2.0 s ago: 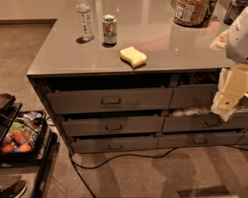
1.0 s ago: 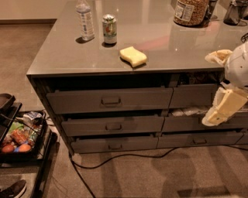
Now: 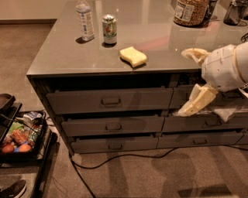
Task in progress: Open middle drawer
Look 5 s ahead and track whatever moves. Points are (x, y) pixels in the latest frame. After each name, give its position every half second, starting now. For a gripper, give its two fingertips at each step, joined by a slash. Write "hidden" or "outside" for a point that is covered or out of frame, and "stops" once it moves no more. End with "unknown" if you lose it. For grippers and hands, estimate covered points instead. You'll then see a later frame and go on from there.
robot gripper: (182, 53)/(179, 114) (174, 74)/(175, 131) (166, 95)/(172, 147) (159, 108)/(168, 156) (156, 106)/(164, 151) (153, 104)/(161, 145) (152, 102)/(157, 140) (152, 101)/(157, 140) (152, 105)/(156, 143) (152, 111)/(156, 149) (152, 116)/(156, 154)

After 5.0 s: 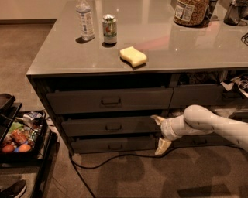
robot gripper: (152, 116)/(156, 154) (150, 118)/(155, 155) (149, 119)/(153, 155) (146, 118)/(151, 152) (143, 116)/(149, 149) (140, 114)/(147, 147) (137, 113)/(145, 145) (139, 111)/(146, 140) (140, 111)/(147, 138) (139, 112)/(145, 143) (138, 112)/(144, 143)

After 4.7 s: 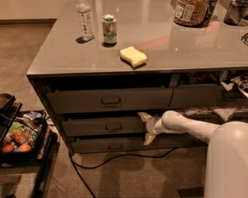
robot gripper: (138, 113)/(145, 144) (138, 112)/(144, 143) (140, 111)/(144, 141) (139, 111)/(142, 141) (136, 111)/(140, 140) (137, 111)/(140, 140) (138, 111)/(141, 139) (137, 111)/(141, 138) (137, 111)/(141, 139) (135, 114)/(139, 135) (134, 116)/(136, 128)

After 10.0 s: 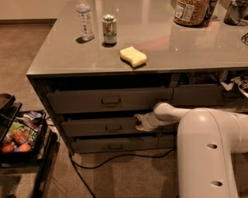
robot gripper: (134, 116)/(136, 127) (134, 116)/(136, 127) (134, 116)/(136, 127) (134, 116)/(136, 129) (134, 116)/(137, 132) (134, 116)/(137, 131) (134, 116)/(136, 129) stops

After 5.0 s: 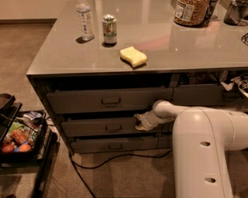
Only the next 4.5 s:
robot gripper: (134, 116)/(136, 127) (134, 116)/(137, 131) (134, 116)/(137, 134) (134, 116)/(139, 137) (134, 116)/(140, 140) (134, 115)/(138, 140) (134, 115)/(138, 139) (134, 116)/(137, 136) (134, 119)/(135, 131) (134, 121)/(136, 133)

